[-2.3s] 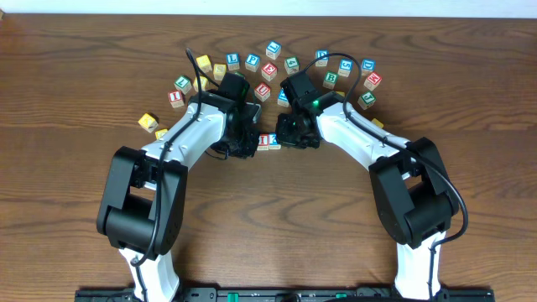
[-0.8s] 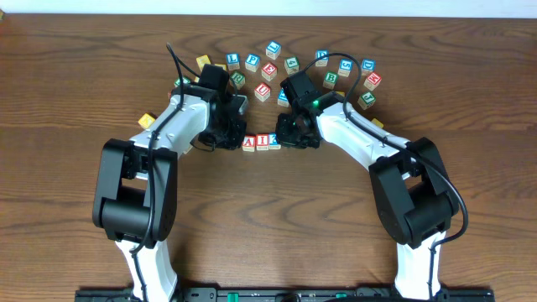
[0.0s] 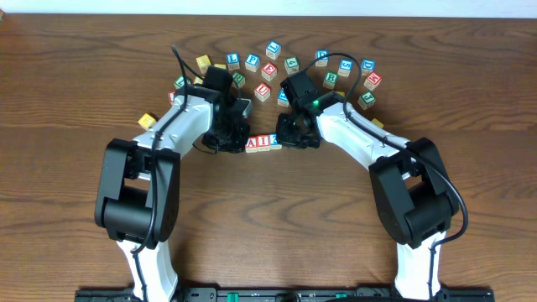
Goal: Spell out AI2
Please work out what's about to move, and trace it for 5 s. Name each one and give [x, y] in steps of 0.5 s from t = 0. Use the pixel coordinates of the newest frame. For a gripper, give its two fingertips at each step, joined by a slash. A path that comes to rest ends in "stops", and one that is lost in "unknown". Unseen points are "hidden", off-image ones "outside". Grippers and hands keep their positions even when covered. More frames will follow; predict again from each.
robot's left gripper: [243, 148]/[245, 149] [244, 148]/[246, 148] [245, 146]/[246, 146] [245, 145]/[246, 146] [245, 146]/[246, 146] [220, 129]/[221, 129] [127, 97]/[151, 94] [88, 105]/[132, 95] stops
robot's right gripper: [284, 140]/[287, 141] [286, 141]/[287, 141] [287, 144]/[287, 144] [287, 145]/[288, 145] [288, 146]/[288, 146] [305, 131]/[306, 131] [346, 107]/[361, 109] [371, 111]/[413, 119] [380, 114]/[425, 121] [385, 117]/[432, 124] [414, 137]/[468, 142]

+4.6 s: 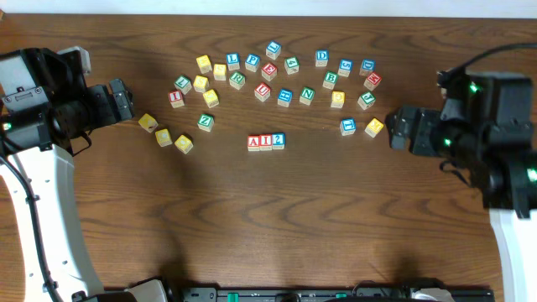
robot's left gripper: [88, 105]/[132, 94] [88, 105]/[132, 95] [88, 105]/[132, 95] [88, 105]/[132, 95] [88, 105]/[132, 95] [88, 105]/[132, 95] [88, 105]/[132, 95] [95, 106]/[145, 103] [118, 137]/[167, 136] [130, 166]/[176, 165] [130, 171]/[176, 170]
robot's right gripper: [389, 120]/[437, 126] [415, 139]/[470, 143] [403, 153]/[453, 154] [392, 164]/[438, 163] [386, 170]/[430, 171] stops

